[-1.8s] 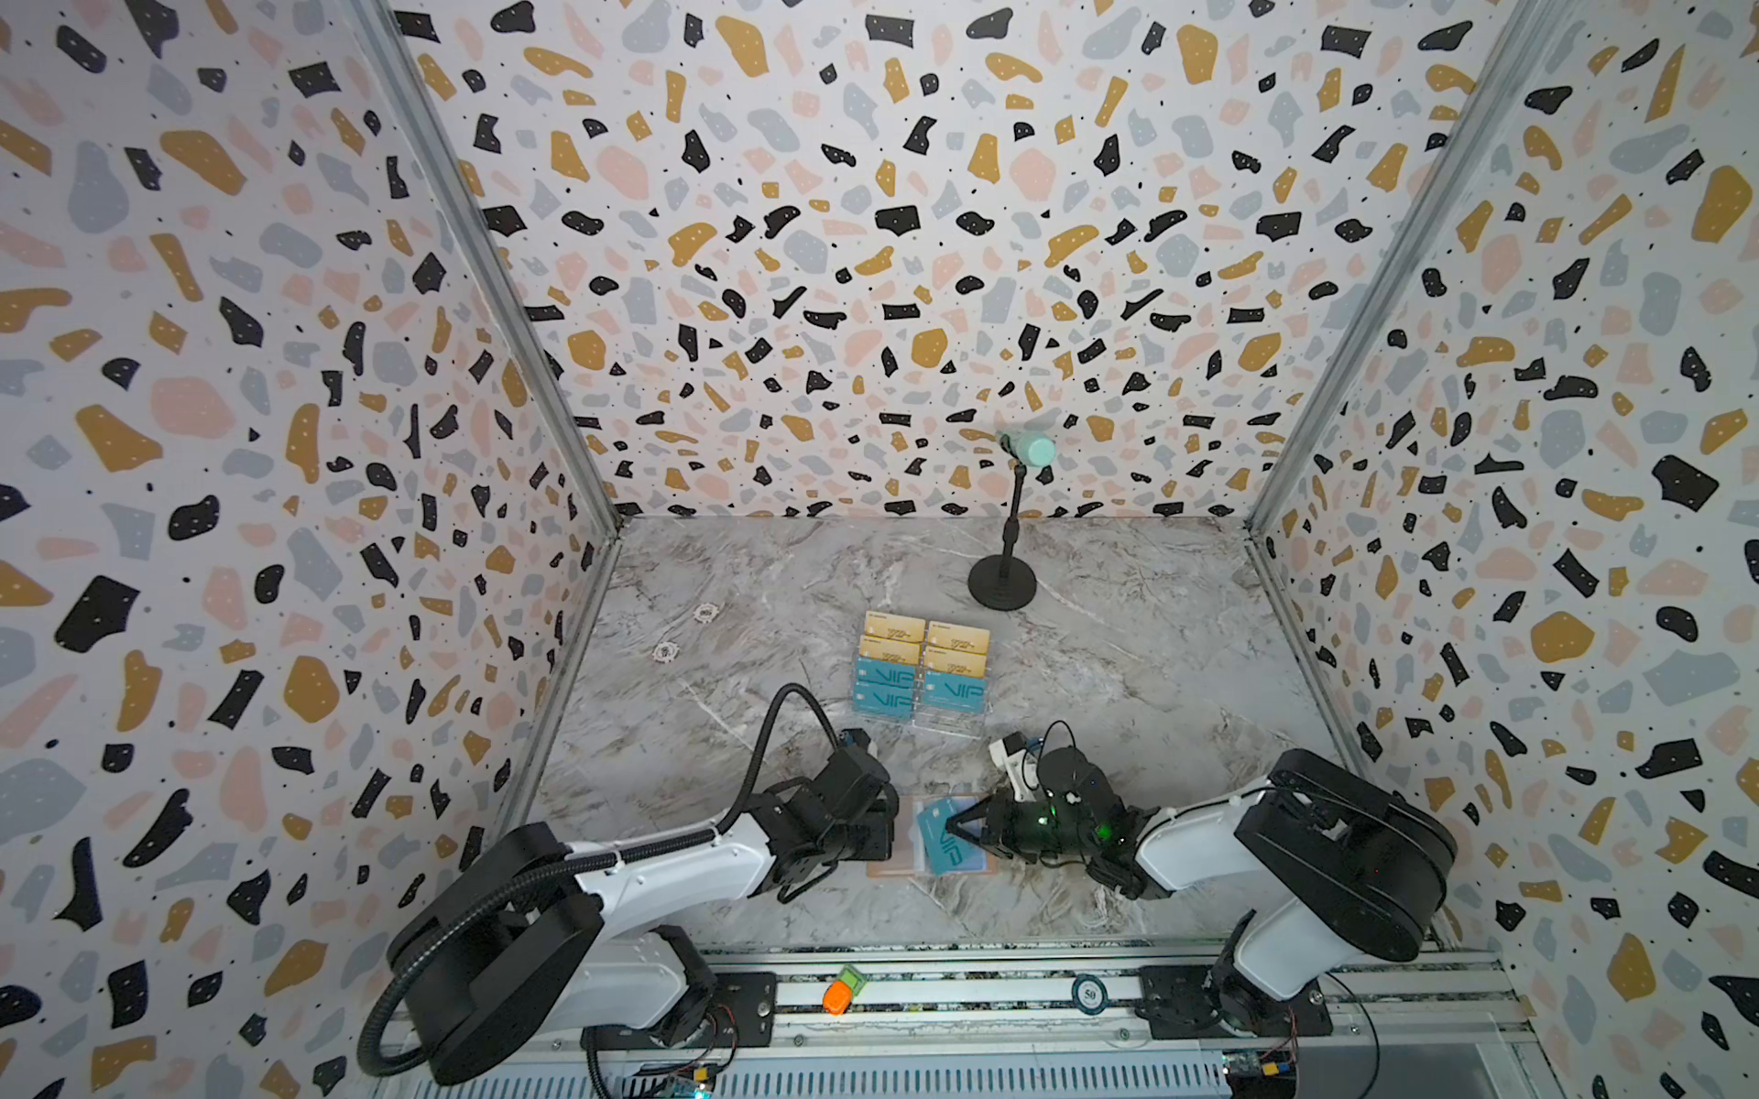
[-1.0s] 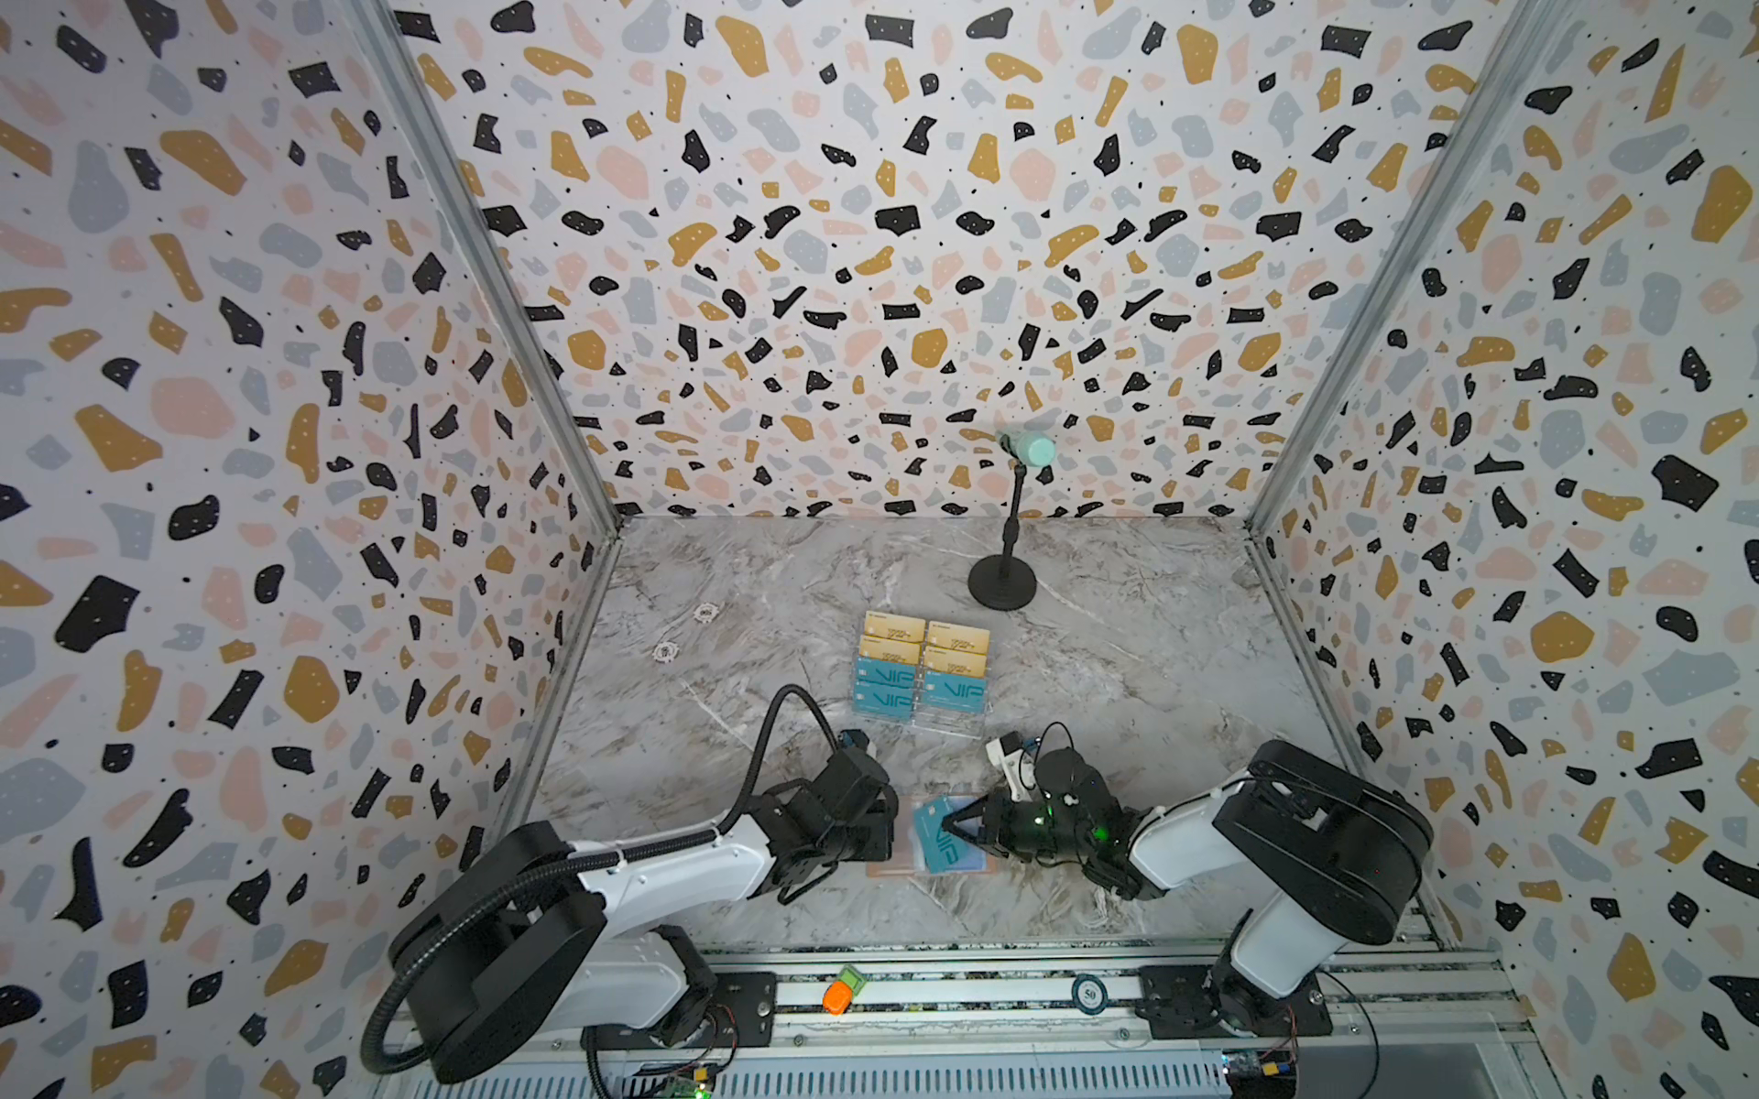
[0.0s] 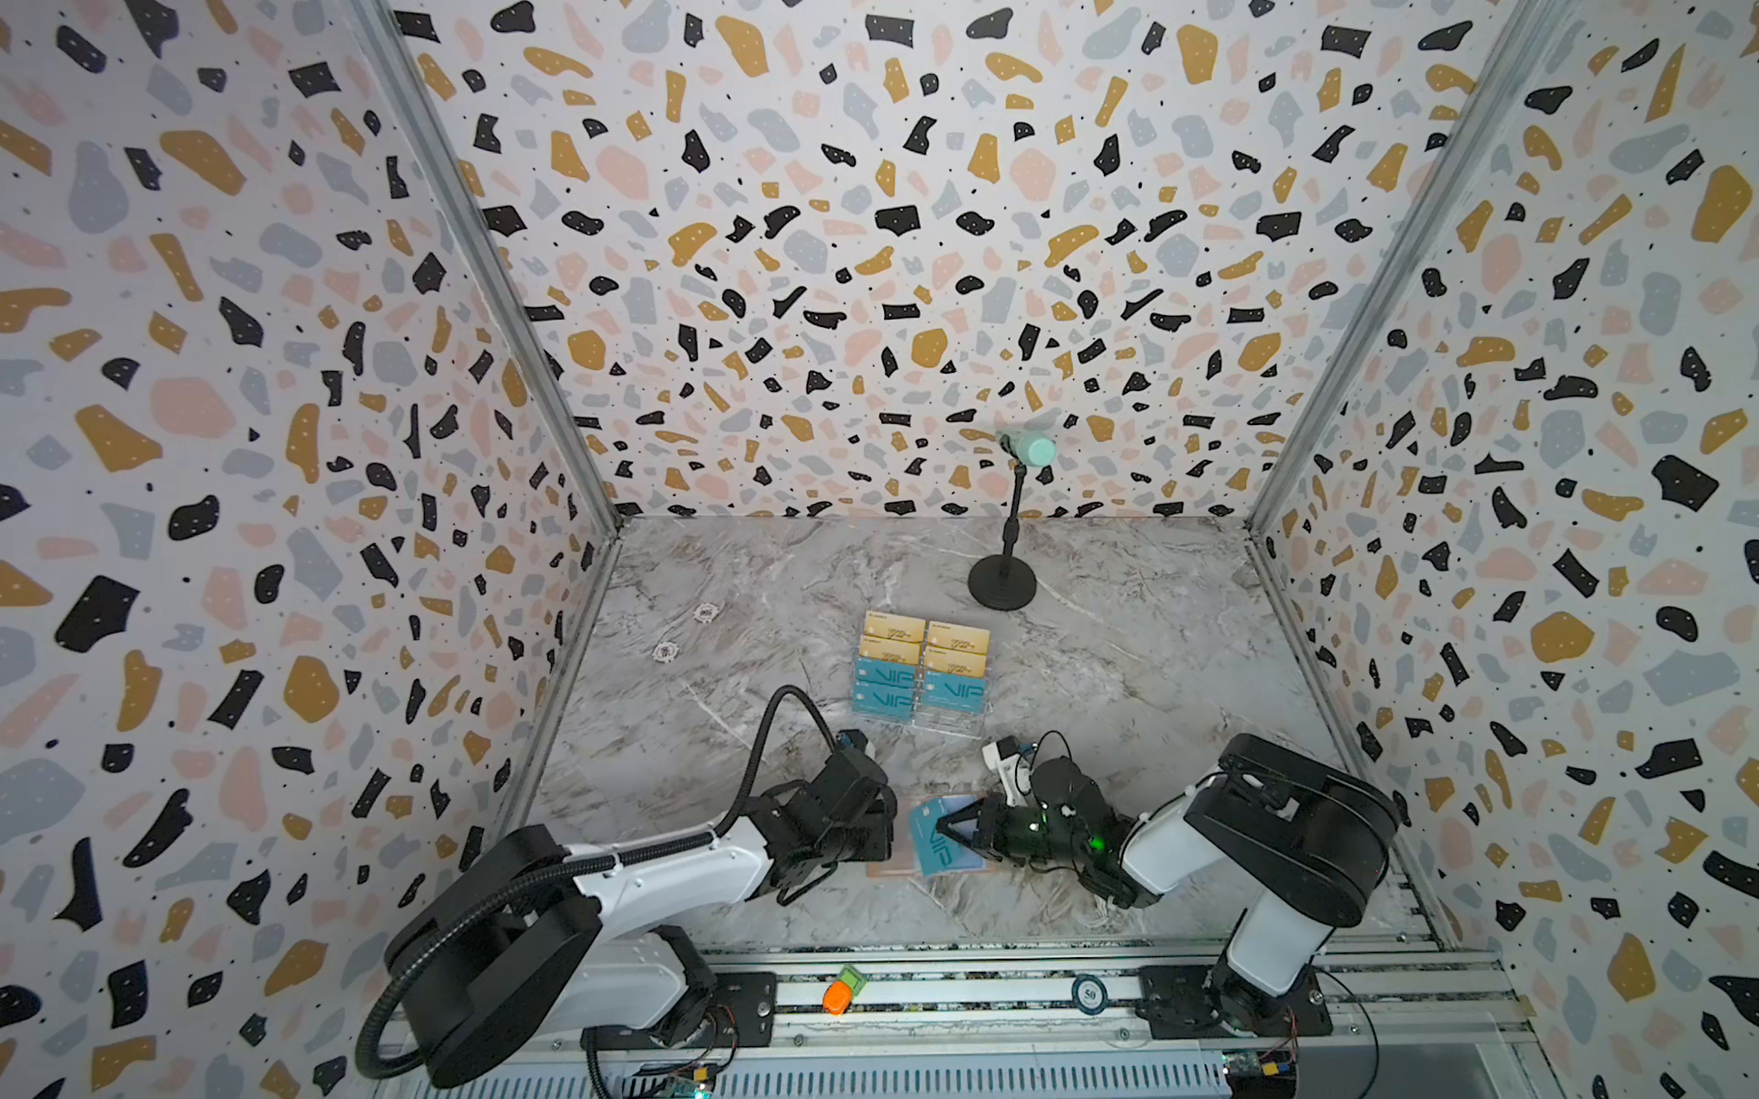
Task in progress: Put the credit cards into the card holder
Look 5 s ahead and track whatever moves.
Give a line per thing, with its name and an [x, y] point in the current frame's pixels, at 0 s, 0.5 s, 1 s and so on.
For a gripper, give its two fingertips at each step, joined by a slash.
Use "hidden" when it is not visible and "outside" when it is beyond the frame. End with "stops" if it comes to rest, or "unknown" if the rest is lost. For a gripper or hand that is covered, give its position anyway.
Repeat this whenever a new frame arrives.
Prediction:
robot's right gripper: [939, 825]/[939, 825] [938, 818]/[938, 818] [935, 818]/[935, 818] [926, 814]/[936, 819] [926, 818]/[948, 819] [923, 831]/[946, 829] stops

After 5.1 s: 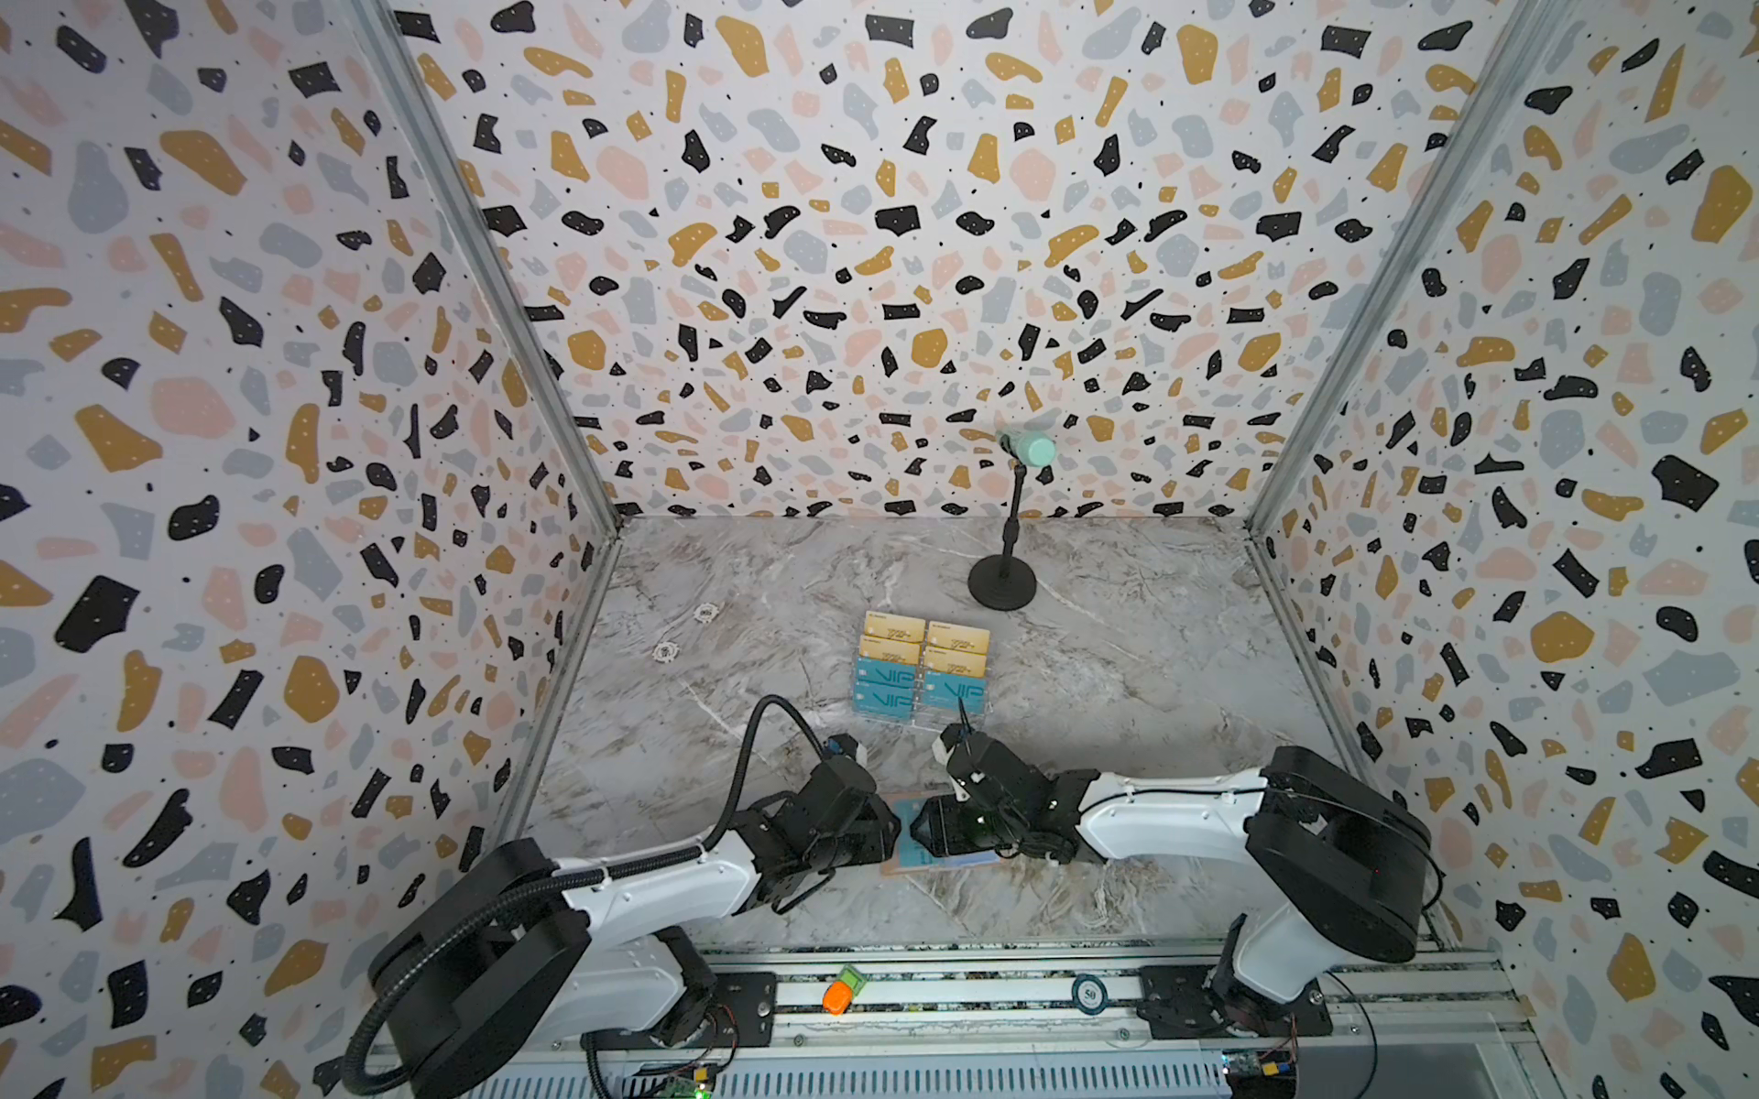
robot's left gripper: [874, 829]/[899, 826] [874, 829]/[898, 826] [872, 826]/[895, 823] [871, 802]/[894, 799] [924, 813]/[943, 810] [941, 818]/[958, 815] [942, 821]/[959, 817] [947, 825]/[963, 819] [950, 832]/[966, 826] stops
robot's right gripper: [910, 830]/[936, 828] [898, 831]/[921, 831] [903, 830]/[926, 830] [916, 817]/[939, 813] [962, 811]/[976, 808] [969, 823]/[981, 820] [969, 822]/[981, 819] [969, 822]/[981, 819] [969, 822]/[981, 819] [978, 817]/[990, 814] [986, 819]/[998, 817]

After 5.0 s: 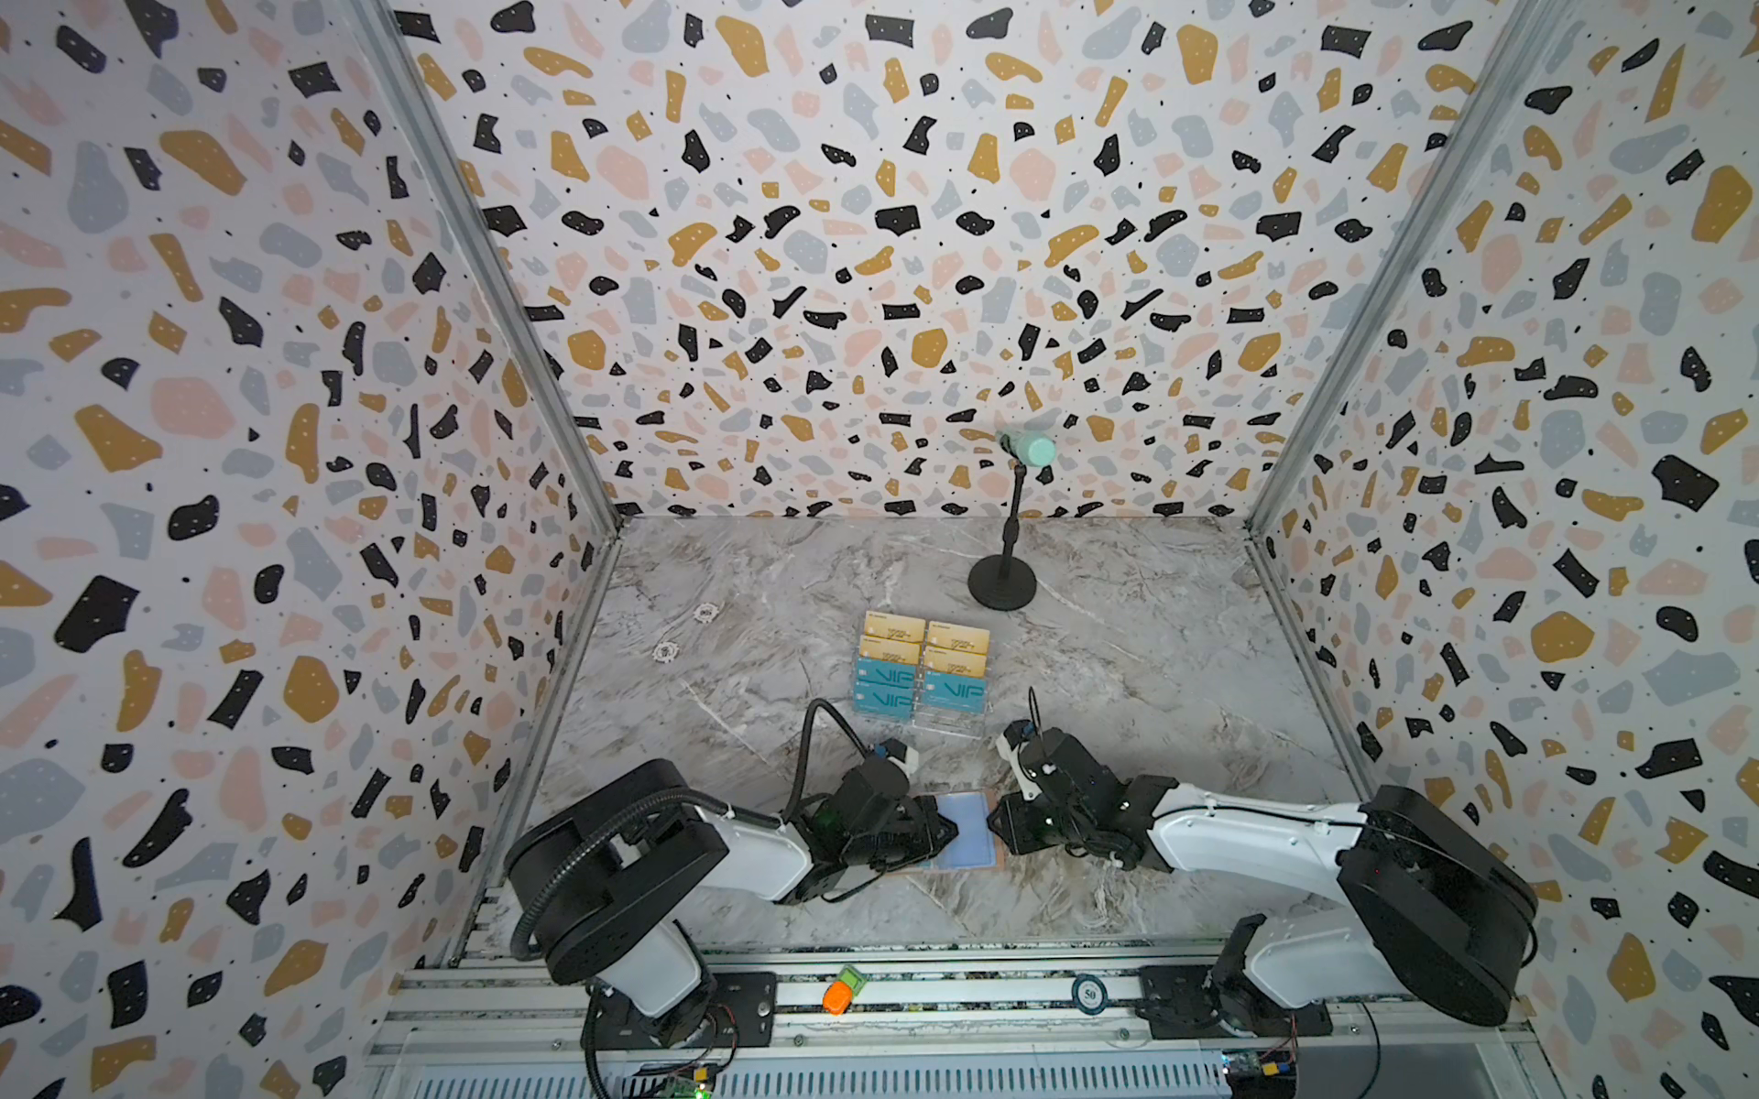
robot's left gripper: [956, 832]/[956, 832] [950, 830]/[950, 830] [949, 832]/[949, 832] [952, 834]/[952, 834] [944, 837]/[960, 832] [922, 832]/[951, 826] [924, 816]/[935, 814] [887, 791]/[893, 789] [873, 795]/[882, 791] [813, 768]/[834, 754] [819, 756]/[837, 741]
robot's right gripper: [986, 820]/[998, 817] [990, 812]/[1001, 810] [981, 814]/[990, 811] [966, 821]/[975, 817] [963, 830]/[972, 826] [952, 827]/[961, 822] [945, 830]/[952, 825] [918, 835]/[922, 832] [908, 845]/[912, 842] [875, 746]/[885, 737] [863, 715]/[874, 703]

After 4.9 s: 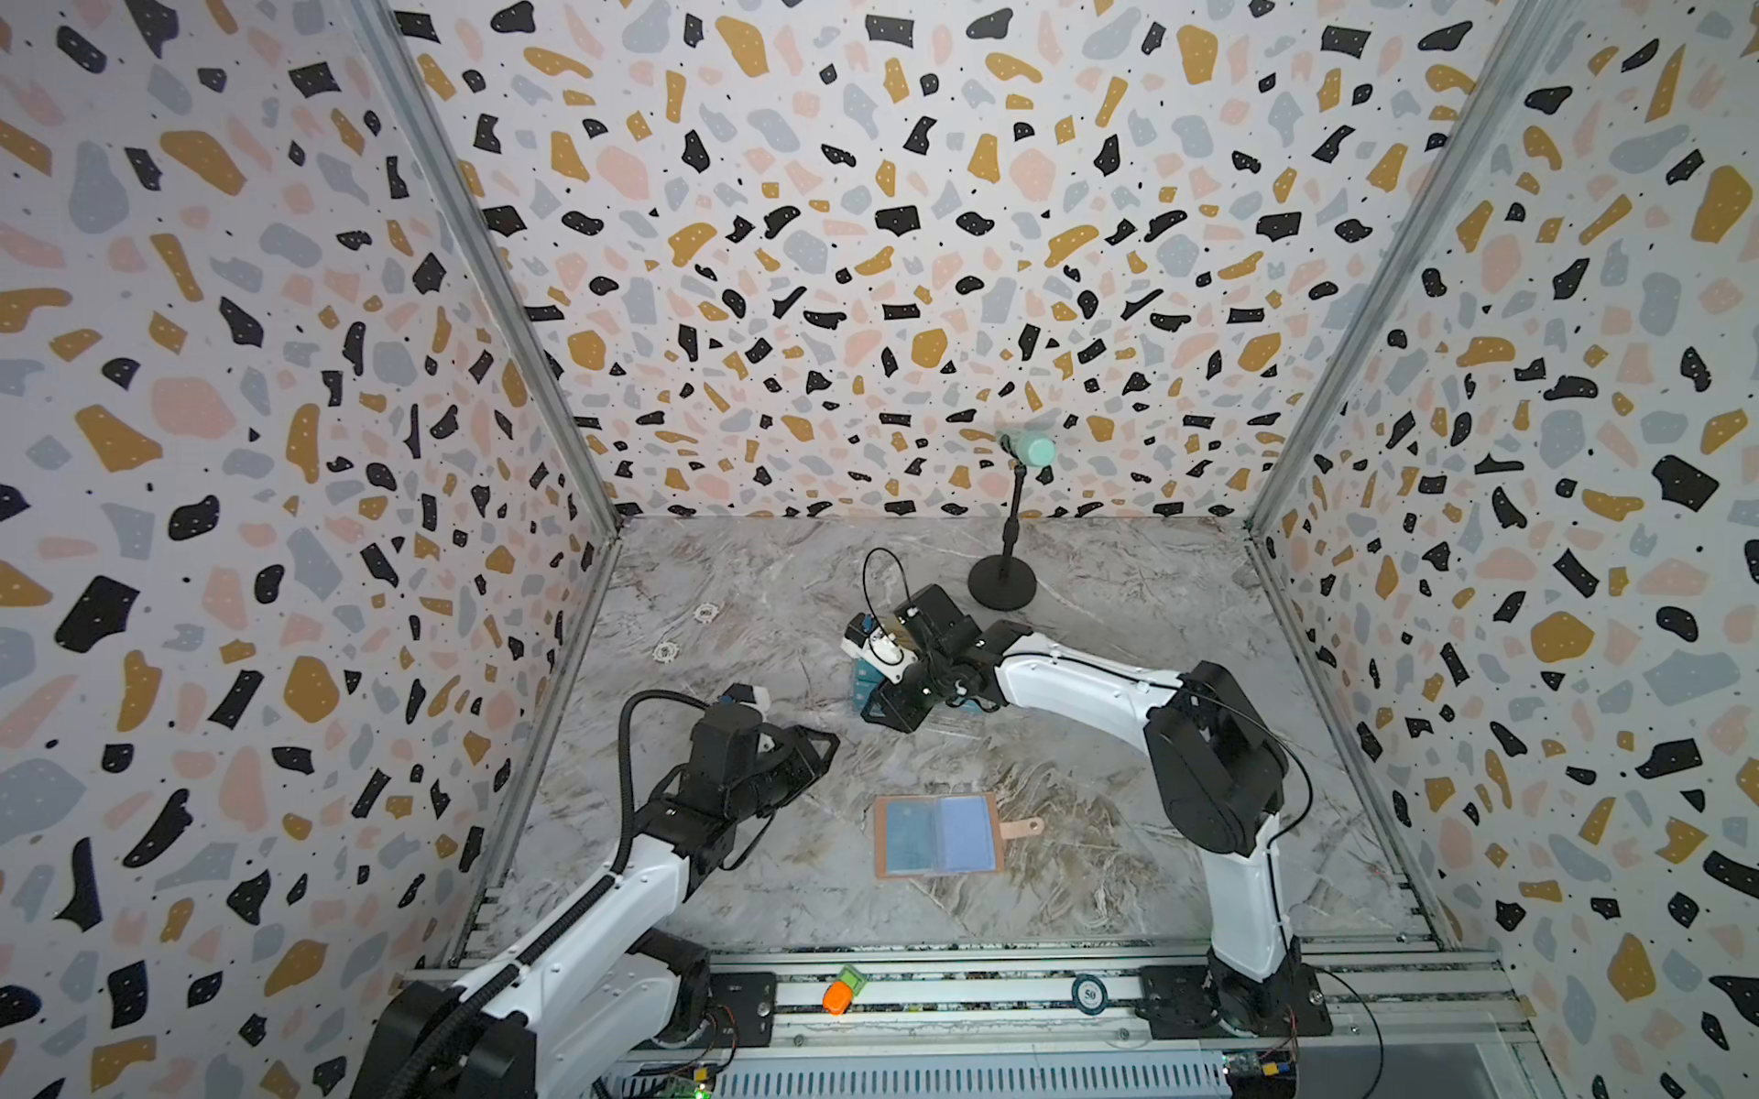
robot's right gripper: [862, 716]/[872, 704] [868, 692]/[879, 679] [873, 700]/[884, 687] [869, 701]/[880, 686] [864, 684]/[875, 669] [865, 692]/[875, 679] [866, 701]/[872, 691] [871, 697]/[871, 697] [869, 696]/[869, 695] [864, 653]/[864, 653] [907, 692]/[907, 692]

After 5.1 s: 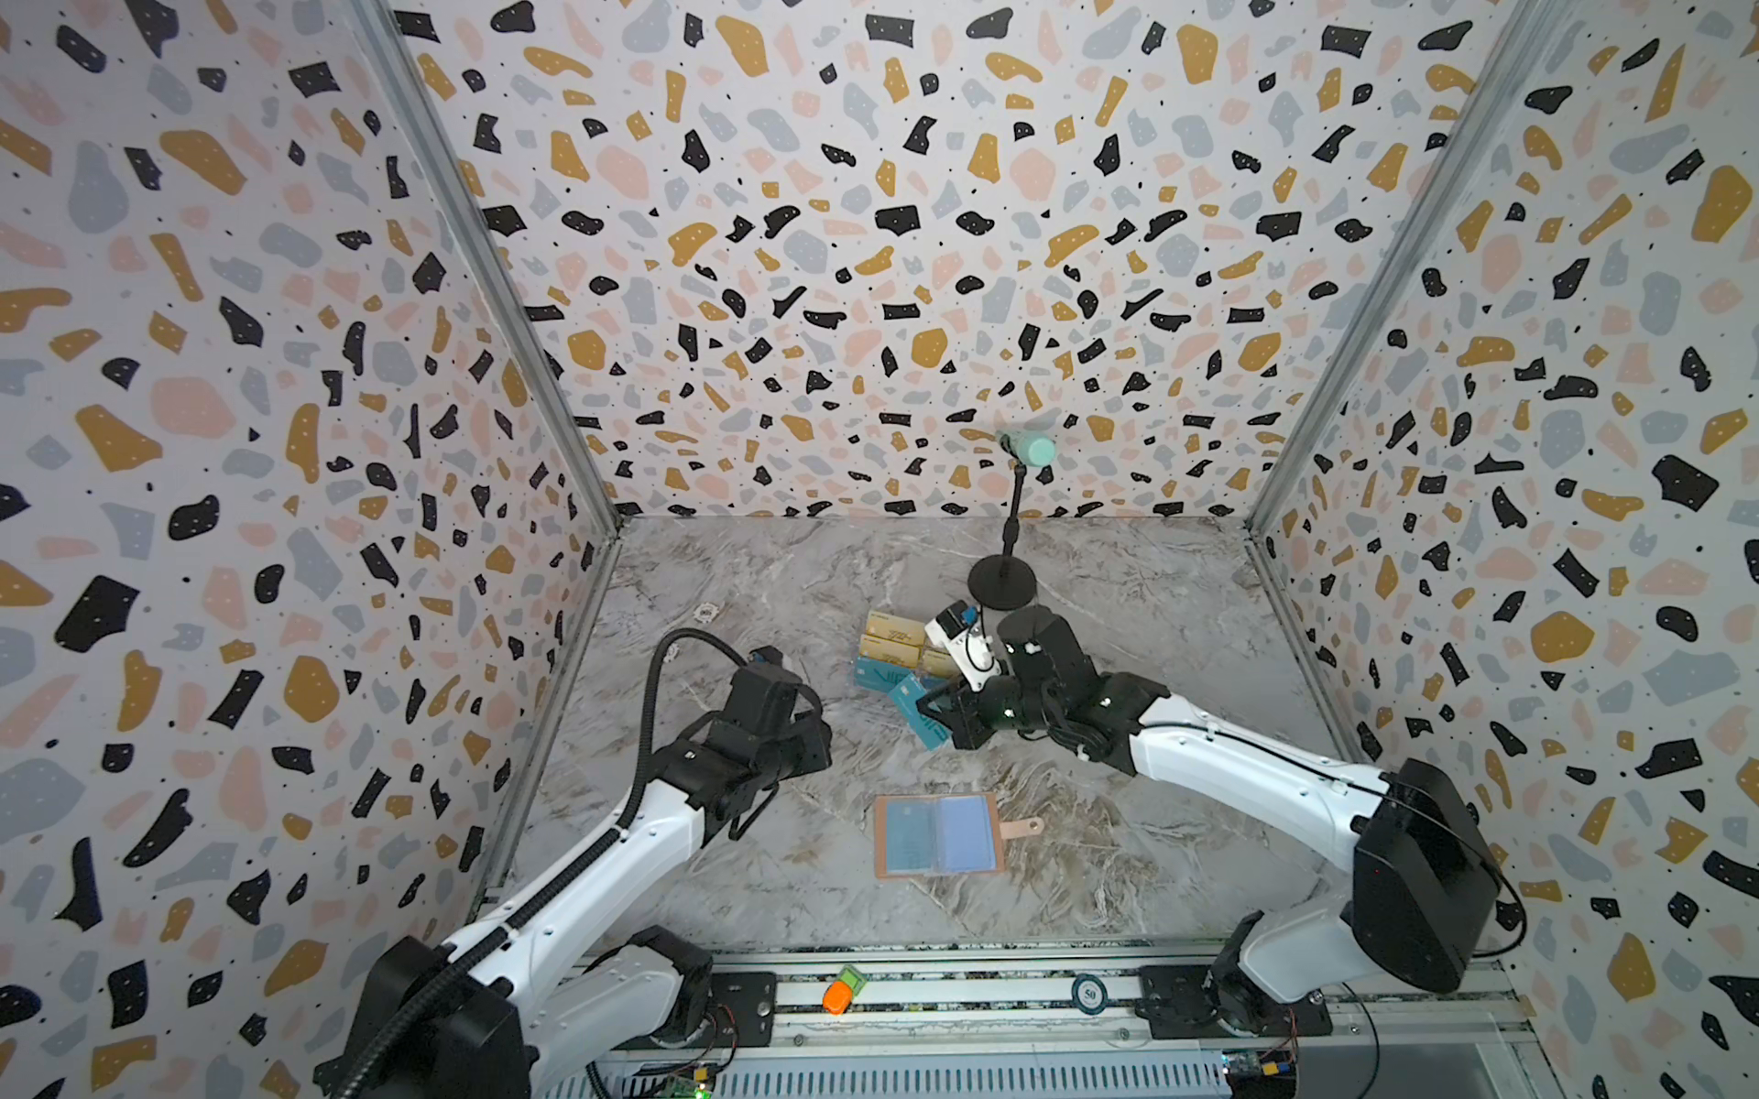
teal credit card: [921, 712] [939, 798] [951, 838] [954, 838] [953, 838] [951, 838] [951, 840] [951, 843] [948, 842] stops
robot's left gripper: [807, 739]/[830, 734] [866, 788]/[883, 787] [885, 807]/[890, 806] [888, 814]/[888, 814] stops
robot's right gripper: [919, 710]/[919, 710] [953, 815]/[953, 815] [957, 832]/[957, 832] [959, 827]/[959, 827] [956, 828]/[957, 828] [955, 828]/[955, 828] [953, 827]/[953, 828] [953, 836]/[953, 836] [948, 835]/[948, 835] [943, 824]/[943, 824] [942, 819]/[942, 819]

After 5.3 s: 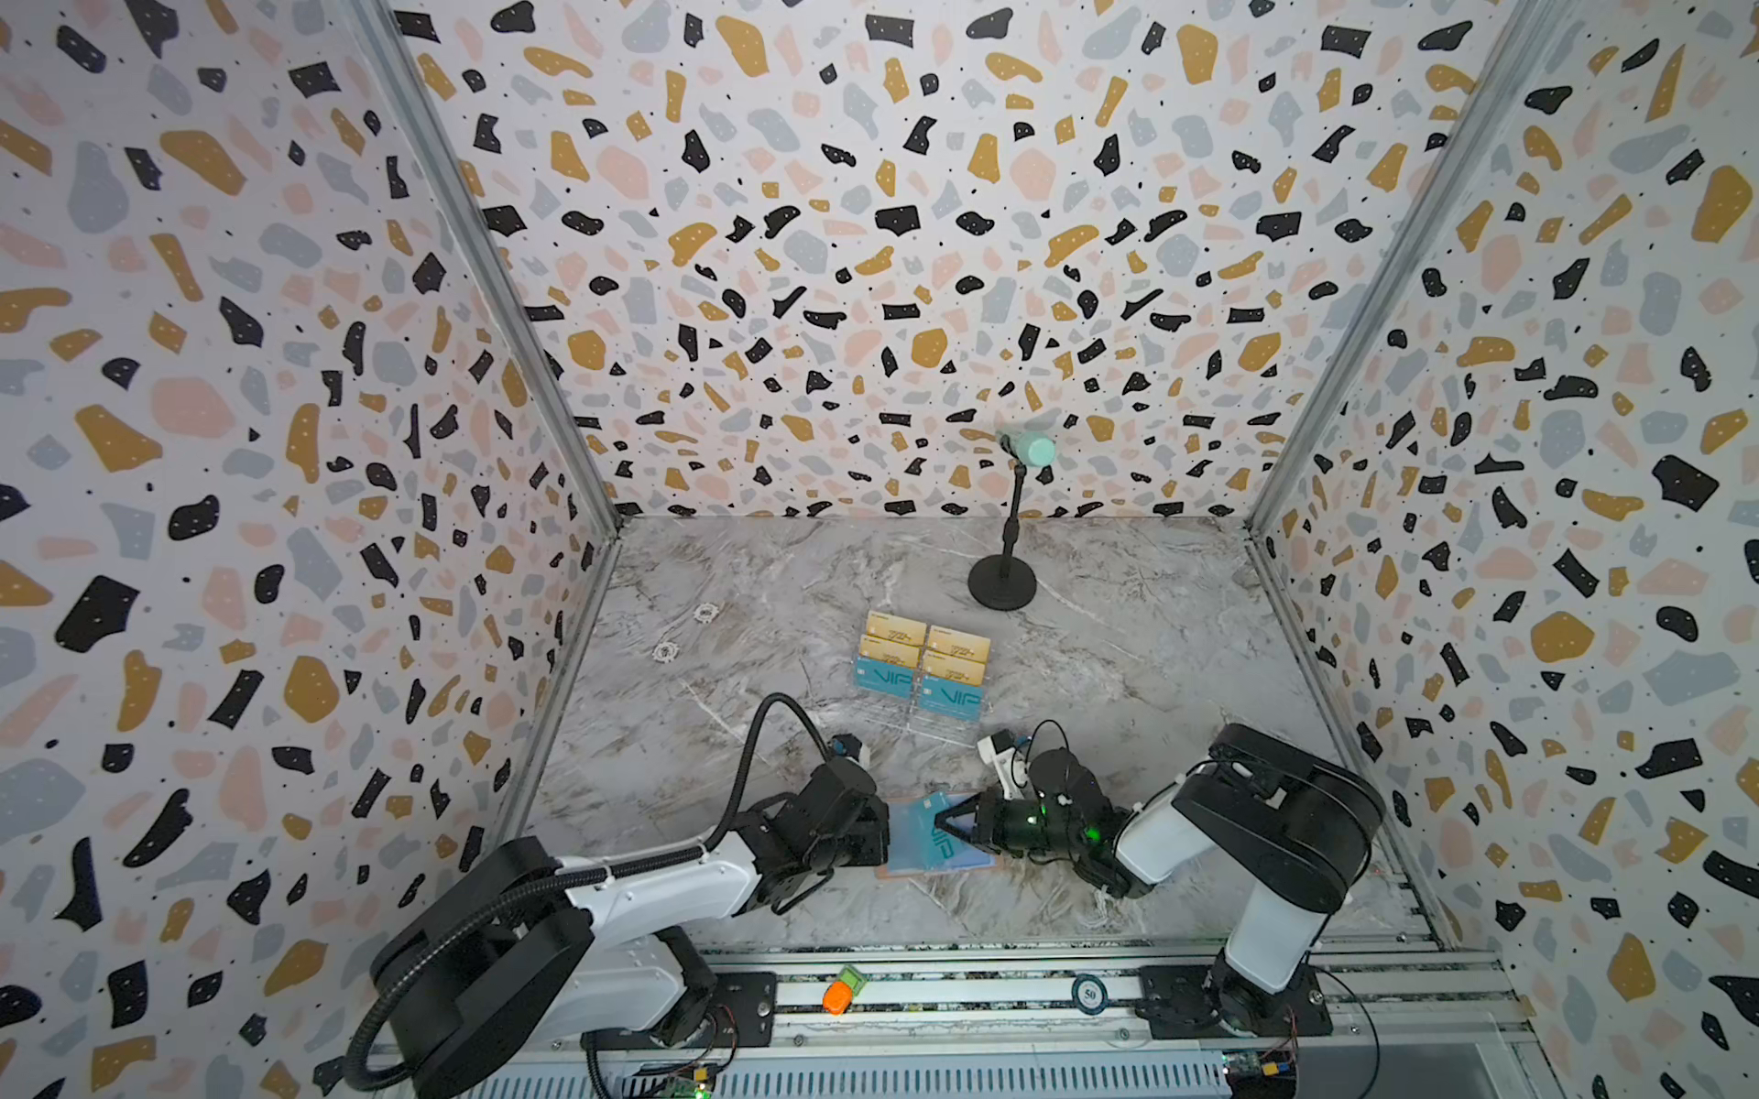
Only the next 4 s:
teal credit card: [943, 830] [940, 830] [940, 830] [936, 830] [926, 833] [916, 835] stops
robot's left gripper: [885, 828]/[885, 828] [878, 828]/[885, 828] [875, 823]/[895, 822] [864, 829]/[890, 826] [871, 834]/[897, 830] [873, 833]/[896, 829] [873, 832]/[898, 828] [858, 819]/[885, 814] [921, 818]/[942, 815]
robot's right gripper: [938, 820]/[938, 820] [932, 821]/[938, 823] [931, 823]/[952, 822] [929, 829]/[950, 827] [917, 840]/[938, 837] [899, 842]/[920, 837] [897, 845]/[920, 836] [923, 825]/[944, 816] [969, 820]/[975, 818]

